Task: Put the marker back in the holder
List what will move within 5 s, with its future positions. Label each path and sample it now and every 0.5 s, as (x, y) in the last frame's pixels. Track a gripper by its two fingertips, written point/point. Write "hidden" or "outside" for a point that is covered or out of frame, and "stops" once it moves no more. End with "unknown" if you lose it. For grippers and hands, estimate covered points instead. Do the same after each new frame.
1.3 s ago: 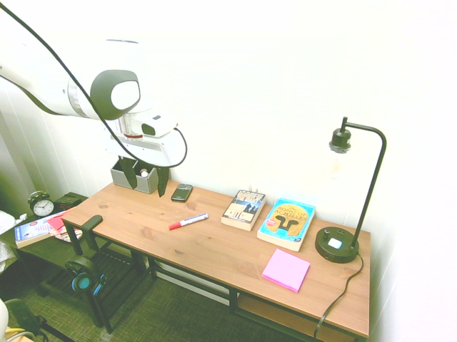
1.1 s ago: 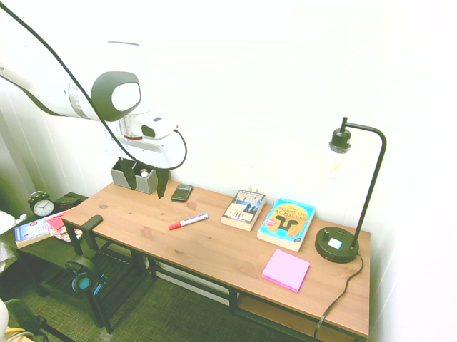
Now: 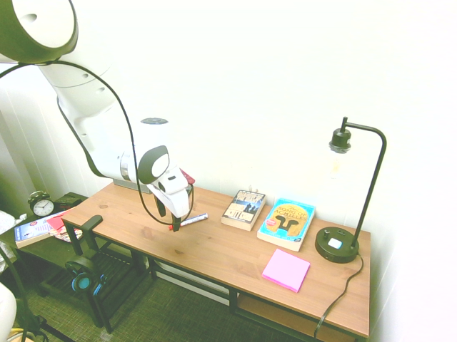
white marker with red cap: (189, 222) (189, 222) (189, 222) (187, 219) (181, 215) (139, 170) (117, 146) (122, 152) (128, 153) hidden hidden
gripper: (176, 228)/(164, 214) (181, 229)/(171, 215) (182, 227)/(174, 216) (180, 225)/(176, 219) (171, 216)/(170, 215) (125, 161)/(124, 159) (111, 148)/(111, 146) (116, 154)/(116, 152) (122, 153)/(122, 151) (125, 153)/(125, 149) (122, 150)/(119, 139)

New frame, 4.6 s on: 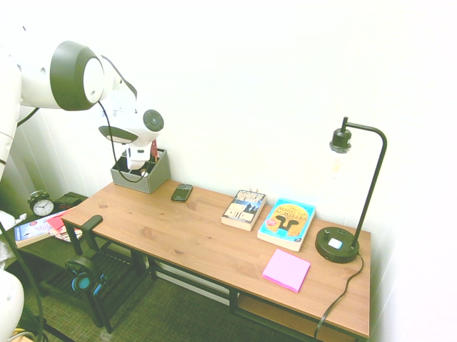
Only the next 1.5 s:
gripper: (125, 153)/(125, 147) (114, 148)/(108, 134) (101, 159)/(86, 146) (125, 160)/(103, 160)

